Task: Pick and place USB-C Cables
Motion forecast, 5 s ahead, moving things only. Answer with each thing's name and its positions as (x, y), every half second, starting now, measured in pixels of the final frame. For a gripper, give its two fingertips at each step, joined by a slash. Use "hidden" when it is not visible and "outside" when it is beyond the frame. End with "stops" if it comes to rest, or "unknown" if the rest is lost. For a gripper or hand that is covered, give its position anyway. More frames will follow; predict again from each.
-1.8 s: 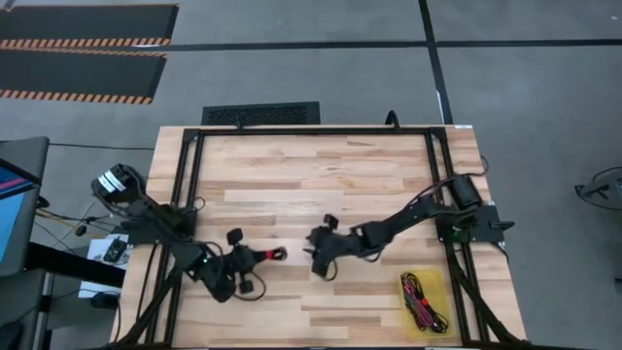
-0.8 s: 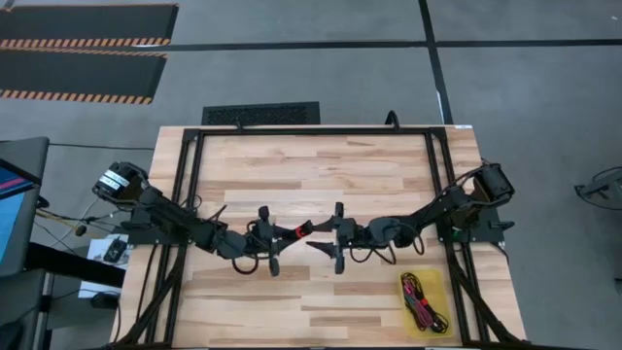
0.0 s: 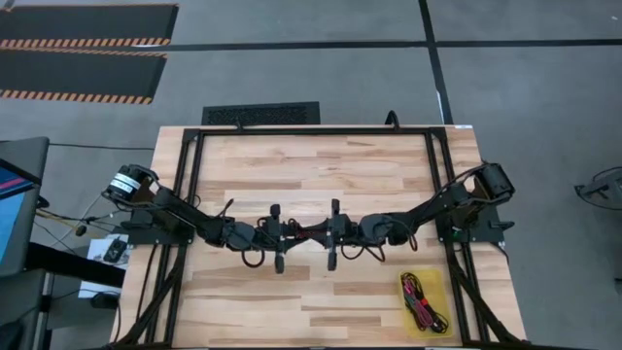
coiled black cable with red strap: (296, 230) (296, 228) (295, 225) (297, 227) (316, 232) (348, 240) (373, 257) (395, 276) (417, 295) (428, 303) (430, 304)
robot's left gripper: (309, 235)/(309, 237) (307, 232)/(308, 233) (306, 226)/(306, 228) (307, 230)/(307, 232) (305, 230)/(306, 238) (299, 218)/(302, 231) (301, 214)/(304, 227) (302, 216)/(305, 228) (302, 214)/(306, 226) (302, 214)/(305, 227) (281, 201)/(284, 213)
robot's right gripper: (301, 228)/(302, 225) (302, 226)/(302, 224) (298, 225)/(301, 212) (294, 229)/(296, 218) (306, 223)/(306, 222) (343, 240)/(343, 238) (385, 260)/(386, 258) (424, 299)/(426, 297) (418, 303)/(426, 294) (377, 259)/(382, 245) (330, 229)/(330, 221)

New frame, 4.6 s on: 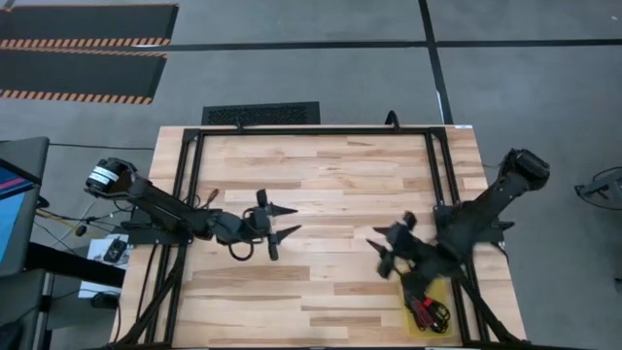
robot's left gripper: (299, 212)/(302, 225) (275, 197)/(278, 208) (245, 179)/(249, 188) (249, 184)/(251, 191) (242, 185)/(244, 190) (236, 184)/(238, 190) (236, 188)/(237, 194) (233, 190)/(234, 195) (238, 195)/(238, 200) stops
robot's right gripper: (367, 243)/(374, 231) (328, 216)/(329, 209) (364, 189)/(364, 184) (379, 192)/(379, 188) (402, 196)/(401, 191) (405, 203)/(404, 198) (398, 196)/(398, 194) (398, 197)/(398, 196) (400, 204)/(399, 203) (394, 206)/(393, 205) (390, 200)/(389, 198)

